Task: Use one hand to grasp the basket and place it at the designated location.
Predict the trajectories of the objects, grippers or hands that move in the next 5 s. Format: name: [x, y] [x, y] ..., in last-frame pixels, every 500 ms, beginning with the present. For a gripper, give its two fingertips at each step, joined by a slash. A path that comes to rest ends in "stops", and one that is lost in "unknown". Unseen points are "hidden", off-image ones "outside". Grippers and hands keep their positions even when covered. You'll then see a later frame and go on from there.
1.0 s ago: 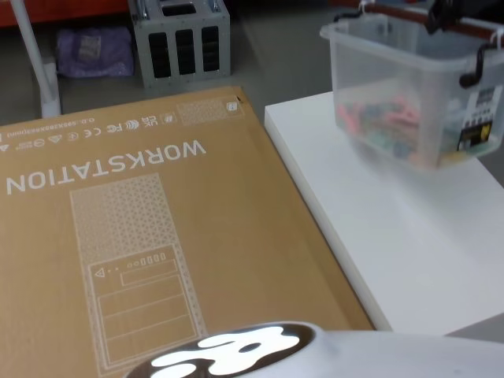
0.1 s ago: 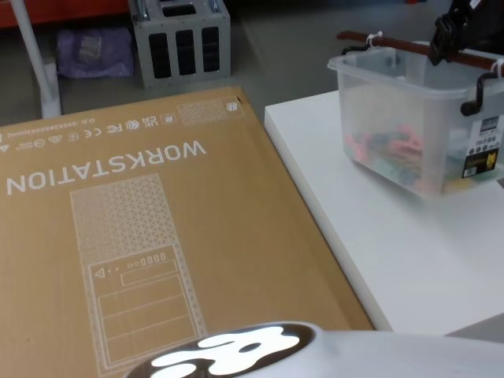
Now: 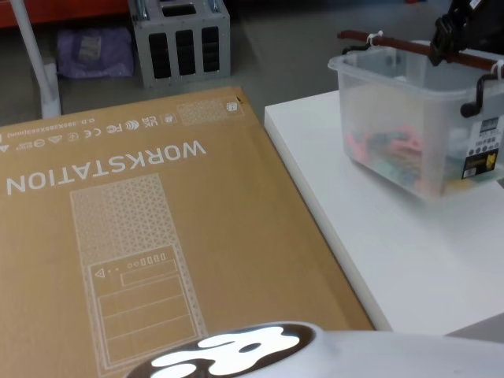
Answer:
clear plastic basket with wooden handle: [427, 117] [424, 120] [420, 123] [417, 124] [414, 125] [413, 126] [413, 127] [412, 128] [413, 129] stops
black robot gripper: [435, 65]/[446, 58] [434, 72]/[446, 65] [434, 79]/[446, 72] [433, 86]/[444, 79] [431, 93]/[442, 86] [430, 96]/[442, 88] [428, 98]/[443, 90] [426, 100]/[445, 91] [423, 96]/[452, 87] [426, 74]/[469, 66] [431, 59]/[475, 54]

